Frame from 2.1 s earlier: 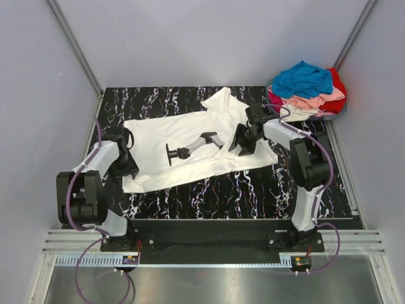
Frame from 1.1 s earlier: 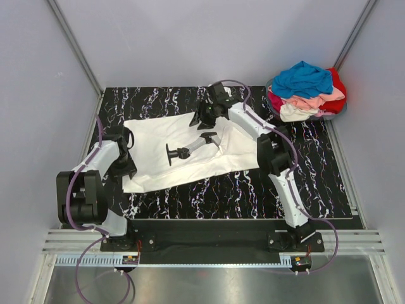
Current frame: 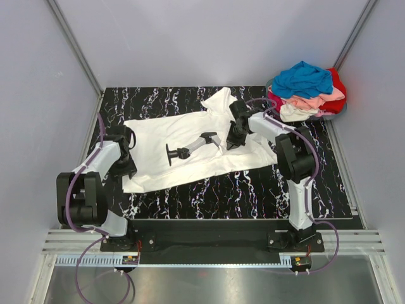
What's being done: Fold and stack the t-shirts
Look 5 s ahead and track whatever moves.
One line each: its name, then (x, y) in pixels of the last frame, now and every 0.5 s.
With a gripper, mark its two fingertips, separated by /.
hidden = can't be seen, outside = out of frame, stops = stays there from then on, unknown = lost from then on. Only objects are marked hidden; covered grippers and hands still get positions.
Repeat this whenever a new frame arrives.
white printed t-shirt: (200, 144) (200, 144) (200, 144) (200, 144) (200, 144) (207, 144) stops
robot's left gripper: (118, 181)/(129, 177) (118, 181)/(129, 177) (125, 179)/(137, 173) (123, 185)/(134, 176) (122, 187)/(131, 177) (122, 188)/(130, 179) (129, 188)/(137, 180) (131, 175)/(138, 168) (132, 132)/(141, 126) (131, 125)/(140, 119) (136, 124)/(141, 120)
robot's right gripper: (228, 149)/(228, 149) (202, 129)/(215, 135) (263, 137)/(278, 149) (262, 136)/(276, 146) (258, 142)/(258, 142) (278, 148)/(278, 148) (277, 144)/(282, 151) (285, 141)/(295, 150) (255, 146)/(269, 154) (242, 158)/(259, 164) (243, 159)/(260, 165)

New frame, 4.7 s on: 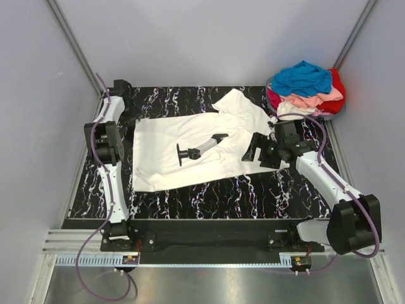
white printed t-shirt: (210, 144) (210, 144) (202, 146) (202, 147) (203, 148) (203, 148) (203, 148) (204, 148) (204, 146) (205, 140) (202, 136)
robot's left gripper: (130, 126)/(139, 120) (142, 122)/(142, 122) (118, 129)/(118, 129) (127, 141)/(128, 141) (135, 141)/(135, 140) (138, 138)/(138, 138) (137, 136)/(137, 136) (134, 133)/(135, 133) (133, 132)/(133, 132) (126, 115)/(126, 115) (123, 106)/(124, 106)
robot's right gripper: (243, 159)/(260, 165) (243, 160)/(260, 165) (234, 108)/(251, 114) (221, 98)/(236, 103) (218, 84)/(232, 89) (212, 95)/(220, 99) (217, 103)/(217, 103) (224, 109)/(224, 109) (237, 90)/(237, 90) (252, 87)/(252, 87) (247, 88)/(247, 88)

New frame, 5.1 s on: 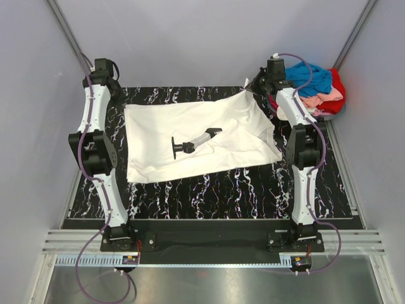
white printed t-shirt: (202, 135) (202, 144) (203, 151) (204, 152) (201, 150) (199, 149) (205, 154) stops
robot's left gripper: (123, 106)/(123, 106) (122, 126)/(122, 126) (122, 142)/(122, 142) (121, 151)/(132, 147) (143, 155)/(152, 153) (167, 181)/(177, 179) (187, 209)/(197, 207) (181, 188)/(192, 186) (166, 190)/(177, 186) (171, 205)/(179, 202) (172, 205)/(179, 202)
robot's right gripper: (247, 88)/(247, 88) (252, 114)/(252, 114) (259, 133)/(259, 133) (254, 151)/(265, 160) (238, 133)/(247, 140) (220, 105)/(227, 113) (208, 97)/(213, 105) (215, 85)/(223, 96) (234, 139)/(245, 147) (218, 177)/(223, 178) (207, 175)/(209, 176)

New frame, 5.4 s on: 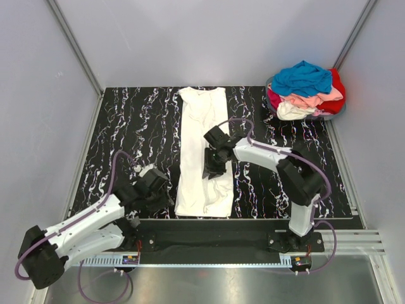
white printed t-shirt: (205, 154) (205, 154) (205, 154) (205, 154) (204, 154) (204, 154) (204, 154) (204, 154) (204, 153) (204, 157) (204, 144)
robot's left gripper: (165, 205)/(172, 202) (162, 204)/(170, 201) (161, 208)/(168, 204) (160, 209)/(168, 206) (161, 209)/(169, 206) (163, 209)/(171, 206) (170, 206)/(178, 202) (177, 206)/(184, 203) (180, 205)/(183, 204) (183, 213)/(183, 213) (181, 182)/(182, 181)
robot's right gripper: (203, 177)/(209, 178) (219, 182)/(228, 182) (216, 193)/(224, 193) (215, 195)/(216, 195) (208, 197)/(214, 196) (203, 198)/(220, 192) (230, 201)/(249, 202) (226, 207)/(239, 209) (226, 208)/(226, 208) (230, 204)/(230, 204) (230, 181)/(230, 181)

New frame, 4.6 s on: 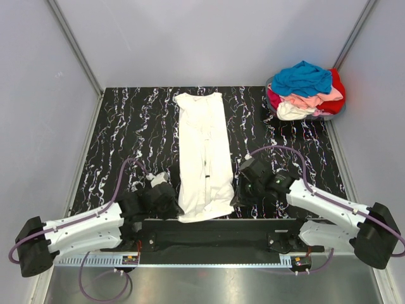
white printed t-shirt: (204, 158) (204, 141) (204, 136) (203, 133) (203, 132) (203, 132) (203, 132) (203, 132) (203, 132) (204, 135) (207, 159)
robot's left gripper: (182, 211)/(183, 211) (180, 176)/(180, 176) (178, 153)/(178, 153) (178, 136)/(178, 136) (179, 139)/(180, 139) (167, 116)/(181, 109) (160, 164)/(174, 157) (174, 174)/(186, 167) (180, 169)/(186, 166) (182, 168)/(183, 167) (187, 195)/(187, 195)
robot's right gripper: (232, 204)/(232, 204) (230, 171)/(230, 171) (228, 145)/(228, 145) (227, 131)/(227, 131) (224, 131)/(224, 131) (226, 117)/(239, 124) (232, 155)/(244, 161) (227, 164)/(235, 168) (228, 165)/(231, 167) (230, 168)/(230, 168) (239, 192)/(239, 192)

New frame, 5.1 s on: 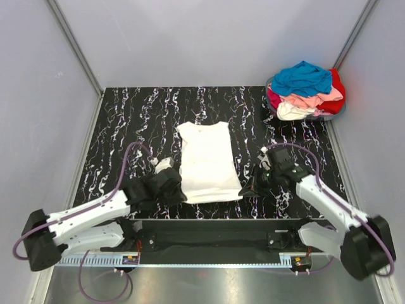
white printed t-shirt: (208, 163) (208, 162) (208, 156) (208, 153) (208, 149) (207, 147) (207, 147) (207, 147) (204, 145) (180, 132) (156, 120)
robot's left gripper: (185, 198)/(185, 198) (180, 178)/(181, 178) (177, 160)/(179, 160) (182, 137)/(183, 137) (183, 132)/(185, 131) (169, 121)/(186, 113) (165, 148)/(180, 141) (176, 153)/(189, 146) (188, 148)/(189, 147) (161, 131)/(161, 131) (110, 112)/(125, 111)
robot's right gripper: (240, 194)/(240, 194) (240, 173)/(240, 173) (237, 159)/(237, 159) (236, 136)/(236, 136) (232, 130)/(232, 130) (235, 119)/(247, 127) (226, 163)/(239, 170) (218, 190)/(229, 196) (215, 188)/(226, 194) stops

